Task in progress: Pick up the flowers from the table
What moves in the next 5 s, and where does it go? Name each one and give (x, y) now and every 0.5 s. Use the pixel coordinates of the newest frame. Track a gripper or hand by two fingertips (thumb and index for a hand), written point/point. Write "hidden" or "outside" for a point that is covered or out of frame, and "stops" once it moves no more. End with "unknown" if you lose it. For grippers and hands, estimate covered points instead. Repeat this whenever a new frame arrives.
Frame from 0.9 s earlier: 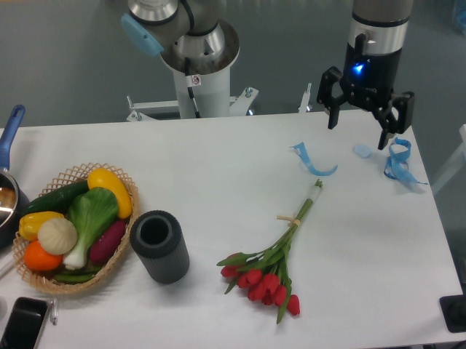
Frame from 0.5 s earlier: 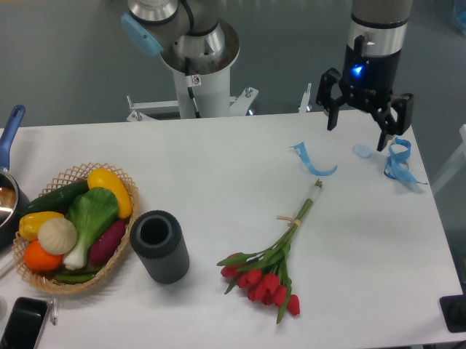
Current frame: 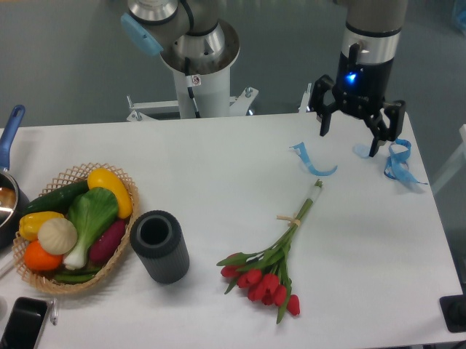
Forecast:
red tulip bouquet: (272, 258) (272, 258) (272, 258) (272, 258) (272, 258) (272, 258) (272, 258) (273, 258) (279, 259) (297, 253) (319, 239)
dark grey ribbed vase: (160, 246) (160, 246) (163, 232) (165, 223) stops
slim grey pen: hidden (197, 321) (194, 276) (194, 255) hidden hidden hidden hidden hidden hidden hidden
human hand: outside (165, 336)/(185, 303) (158, 283)/(191, 256) (154, 260)/(197, 235) outside outside outside outside outside outside outside
gripper: (371, 153)/(326, 135) (353, 165)/(308, 148) (340, 197)/(295, 185) (325, 228)/(285, 213) (315, 245)/(278, 229) (305, 246)/(270, 230) (302, 255)/(268, 241) (295, 254)/(273, 245) (290, 251)/(280, 247) (311, 244)/(301, 240) (337, 229)/(323, 226)

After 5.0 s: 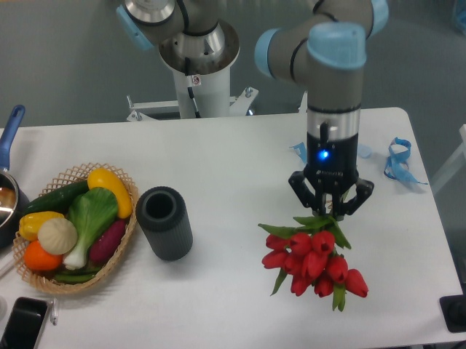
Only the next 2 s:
red tulip bouquet: (319, 239) (340, 202) (353, 174) (353, 170) (351, 175)
gripper: (337, 229)/(323, 226) (339, 218)/(323, 215) (351, 187)/(334, 180) (342, 199)/(326, 192) (342, 203)/(326, 196)

